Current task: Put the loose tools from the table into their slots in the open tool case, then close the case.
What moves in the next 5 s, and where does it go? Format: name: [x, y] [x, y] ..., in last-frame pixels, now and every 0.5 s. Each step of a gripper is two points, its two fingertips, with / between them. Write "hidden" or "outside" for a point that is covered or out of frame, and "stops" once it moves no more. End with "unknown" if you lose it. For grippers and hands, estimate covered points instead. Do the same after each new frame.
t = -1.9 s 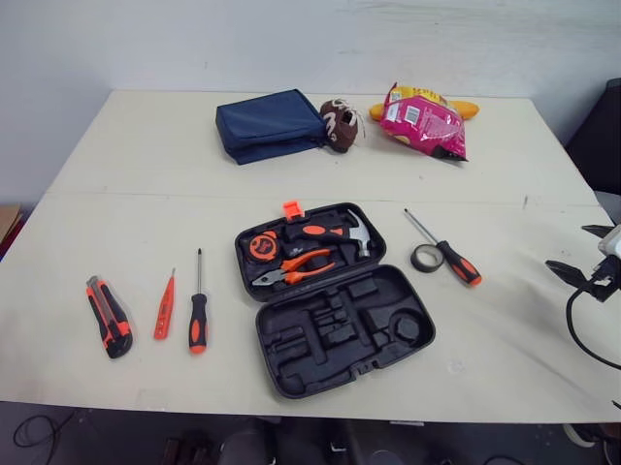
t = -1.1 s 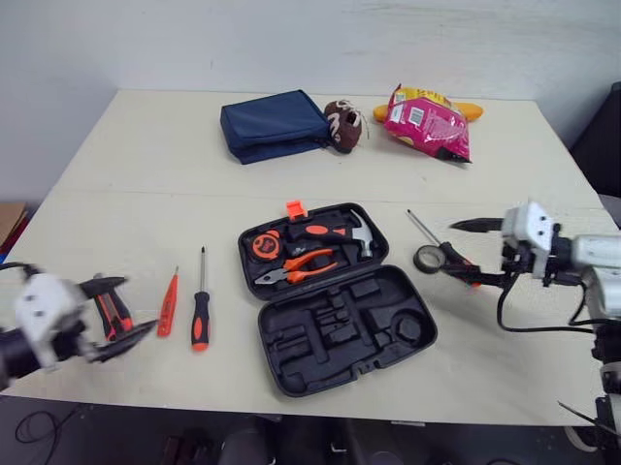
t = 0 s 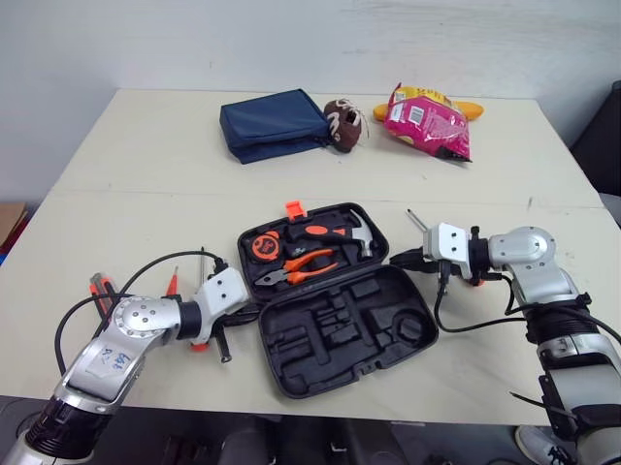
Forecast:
black and orange screwdriver: [201, 313] [201, 313] [201, 313] [201, 313] [201, 313] [201, 313] [201, 313] [203, 312] [206, 310] [199, 298] [237, 293]
left gripper: [264, 306]/[262, 314] [267, 293]/[263, 300] [269, 285]/[264, 292] outside outside outside [137, 285]/[182, 298] [163, 297]/[206, 306] [189, 309]/[230, 314] [189, 309]/[209, 312] [229, 289]/[235, 307]
right gripper: [390, 258]/[390, 264] [391, 277]/[392, 283] [427, 284]/[423, 295] [513, 273]/[496, 298] [600, 262]/[569, 300] [529, 223]/[499, 258] [436, 240]/[430, 295] [423, 252]/[421, 309] [411, 263]/[411, 322] [405, 263]/[406, 325] [400, 232]/[401, 295]

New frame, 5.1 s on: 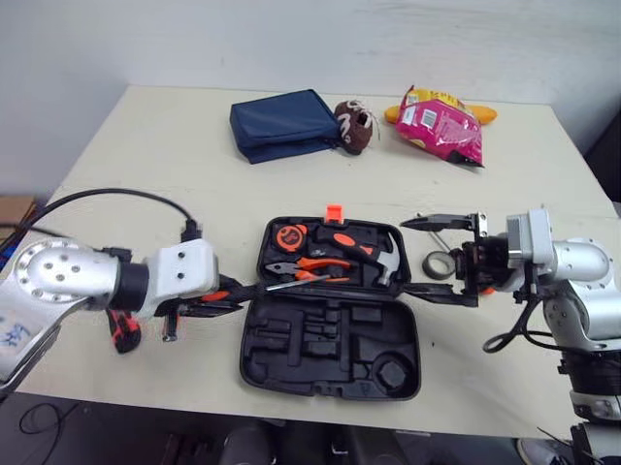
black and orange screwdriver: [246, 293] [271, 296] [295, 300] [306, 301] [308, 299] [302, 304] stops
left gripper: [240, 284]/[243, 306] [262, 289]/[263, 308] [285, 294]/[283, 310] [295, 296]/[292, 310] [297, 294]/[294, 309] [316, 290]/[314, 297] [316, 292]/[314, 299] [328, 298]/[325, 306] [317, 284]/[315, 292] [160, 251]/[186, 283] outside
right gripper: [399, 224]/[400, 288] [412, 244]/[413, 306] [425, 264]/[426, 325] [432, 273]/[432, 332] [434, 274]/[434, 332] [436, 284]/[436, 342] [431, 274]/[427, 332] [438, 283]/[435, 339] [471, 284]/[459, 336] [558, 281]/[528, 325] [613, 282]/[595, 323]

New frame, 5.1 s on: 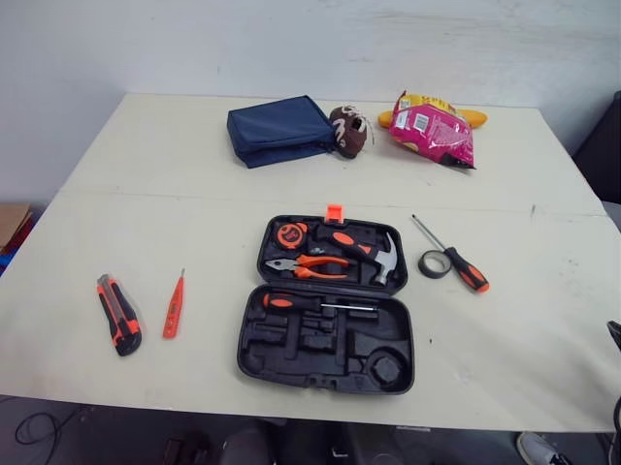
black and orange screwdriver: [455, 258] [455, 258] [456, 257] [451, 250] [414, 241] [364, 311] [353, 327] stops
left gripper: outside [114, 246]/[147, 288] [240, 256]/[252, 314] [253, 256]/[264, 320] [236, 240]/[254, 305] [220, 286]/[231, 350] [221, 299]/[229, 364] [225, 300]/[233, 366] [228, 301]/[237, 366] stops
right gripper: [619, 283]/[607, 323] [517, 249]/[486, 276] [481, 256]/[457, 276] [467, 255]/[455, 268] [432, 242]/[422, 260] [386, 303]/[382, 326] [375, 316]/[372, 341] [376, 316]/[373, 340] [378, 314]/[375, 339] [381, 309]/[380, 342] [366, 309]/[367, 338]

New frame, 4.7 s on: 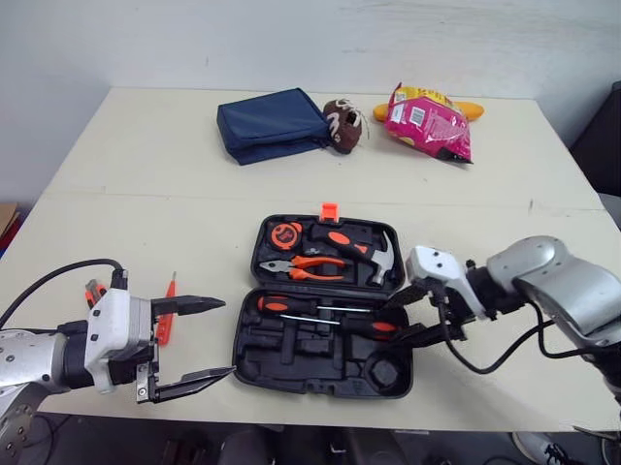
orange voltage tester pen: [167, 308] [167, 308] [167, 308] [167, 308] [167, 308] [167, 308] [167, 308] [167, 308] [167, 308] [167, 310] [242, 320]
left gripper: [226, 303]/[237, 368] [229, 297]/[239, 361] [231, 294]/[241, 357] [191, 291]/[209, 346] outside outside [37, 317]/[88, 330] [142, 315]/[192, 318] [155, 312]/[201, 314] [158, 323]/[172, 324] [225, 316]/[229, 333]
right gripper: [382, 305]/[383, 344] [356, 312]/[356, 334] [333, 317]/[332, 326] [362, 296]/[362, 304] [482, 264]/[468, 291] [512, 242]/[493, 286] [452, 223]/[442, 274] [408, 230]/[406, 287] [402, 238]/[399, 296] [397, 239]/[394, 298] [402, 261]/[404, 321]

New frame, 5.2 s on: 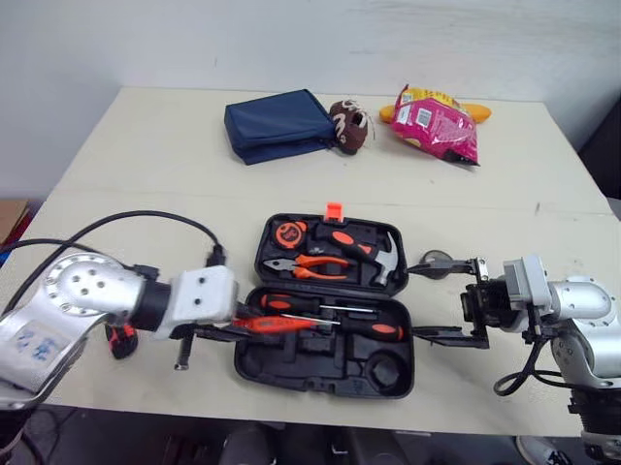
orange voltage tester pen: [272, 325] [281, 329] [289, 329] [281, 329] stops
left gripper: [252, 313]/[251, 336] [266, 323]/[267, 339] [276, 324]/[278, 341] [268, 323]/[270, 340] [269, 322]/[271, 340] [280, 317]/[281, 332] [294, 312]/[292, 321] [299, 314]/[296, 321] [298, 322]/[294, 329] outside outside
right gripper: [405, 269]/[408, 330] [405, 283]/[409, 346] [407, 295]/[412, 355] [411, 304]/[416, 363] [415, 301]/[419, 361] [413, 299]/[417, 359] [410, 299]/[414, 358] [406, 296]/[411, 355] [406, 291]/[408, 350] [464, 285]/[454, 337] [562, 278]/[532, 318]

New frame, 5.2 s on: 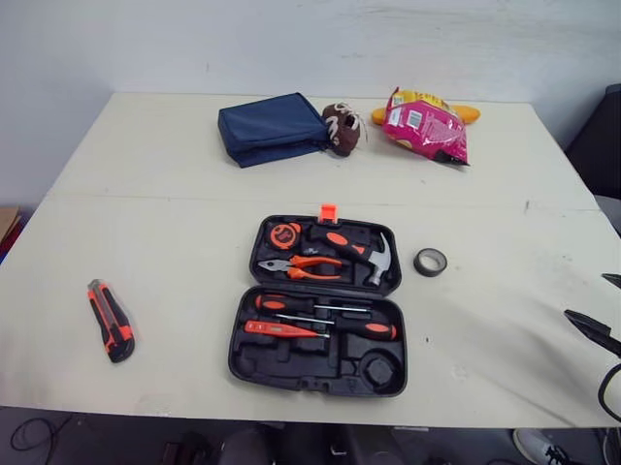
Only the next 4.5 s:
black and orange utility knife: [113, 318] [113, 318] [113, 318] [119, 313] [124, 309] [136, 302] [209, 288] [298, 377] [298, 371] [299, 366]
left gripper: outside outside [33, 329]/[93, 317] [74, 323]/[123, 315] [108, 319]/[145, 314] [124, 310]/[149, 311] [194, 289]/[210, 308] [271, 366]/[275, 389] [273, 361]/[275, 384] [275, 357]/[275, 378]
right gripper: [602, 275]/[564, 311] [536, 249]/[509, 291] [413, 231]/[408, 288] [400, 242]/[397, 301] [389, 251]/[388, 312] [391, 256]/[390, 317] [417, 274]/[417, 334] [425, 304]/[431, 374] [420, 295]/[423, 363] [415, 285]/[415, 352]

